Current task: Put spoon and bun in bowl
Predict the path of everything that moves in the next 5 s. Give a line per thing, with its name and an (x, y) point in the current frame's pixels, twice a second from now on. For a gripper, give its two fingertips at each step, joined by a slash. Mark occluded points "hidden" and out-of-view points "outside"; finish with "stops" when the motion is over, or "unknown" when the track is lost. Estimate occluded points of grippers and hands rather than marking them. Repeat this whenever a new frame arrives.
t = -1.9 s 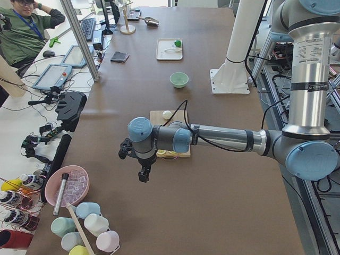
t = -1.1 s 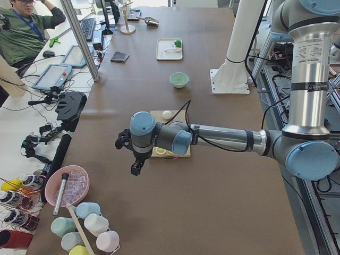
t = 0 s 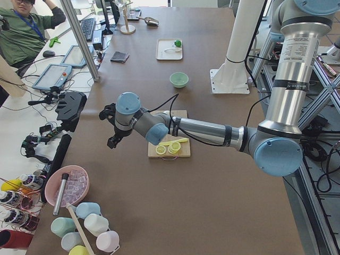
white bun: hidden hidden hidden (167, 115) (167, 115) (167, 115) (167, 114) (166, 104) (170, 91) (177, 78) (180, 74)
robot's left gripper: (114, 147)/(128, 135) (123, 134)/(134, 123) (137, 124)/(145, 112) (156, 114)/(163, 103) (162, 115)/(170, 105) (164, 118)/(171, 109) (164, 118)/(170, 111) (166, 110)/(167, 108) (163, 89)/(165, 87) (175, 75)/(176, 73) (180, 76)/(183, 71)
robot's right gripper: (169, 1)/outside (165, 12)/(164, 7) (164, 23)/(165, 18) (165, 28)/(167, 23) stops

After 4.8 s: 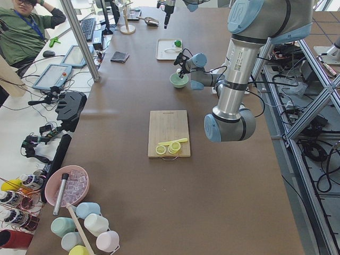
white bun: (180, 72) (181, 76) (181, 81) hidden (181, 81) stops
white spoon: (174, 50) (174, 50) (174, 50) (174, 50) (174, 50) (174, 50) (174, 50) (173, 51) (172, 53) (170, 56) (172, 64)
robot's left gripper: (180, 75)/(182, 71) (178, 77)/(184, 68) (167, 78)/(173, 68) (149, 96)/(157, 86) (147, 103)/(155, 94) stops
robot's right gripper: (165, 28)/(167, 23) (164, 28)/(166, 23) (164, 32)/(166, 27) (168, 43)/(169, 37) (169, 48)/(170, 44) (170, 50)/(170, 46) (170, 51)/(171, 48) (170, 50)/(171, 49) (168, 51)/(168, 50) (165, 54)/(166, 53) (168, 66)/(169, 65)

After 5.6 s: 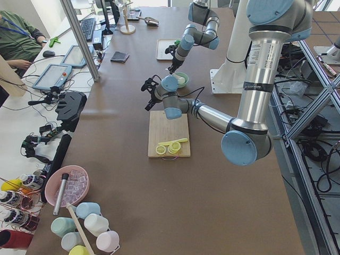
robot's left gripper: (147, 108)/(155, 98) (147, 109)/(154, 99) (147, 109)/(154, 99) (145, 115)/(153, 105) (131, 132)/(142, 120) (135, 168)/(145, 153) (149, 190)/(157, 172) (148, 189)/(156, 171) stops
robot's right gripper: (170, 73)/(171, 72) (172, 73)/(173, 72) (169, 69)/(175, 64) (162, 44)/(166, 38) (159, 28)/(160, 21) (164, 14)/(163, 9) (172, 5)/(171, 0) (174, 4)/outside stops

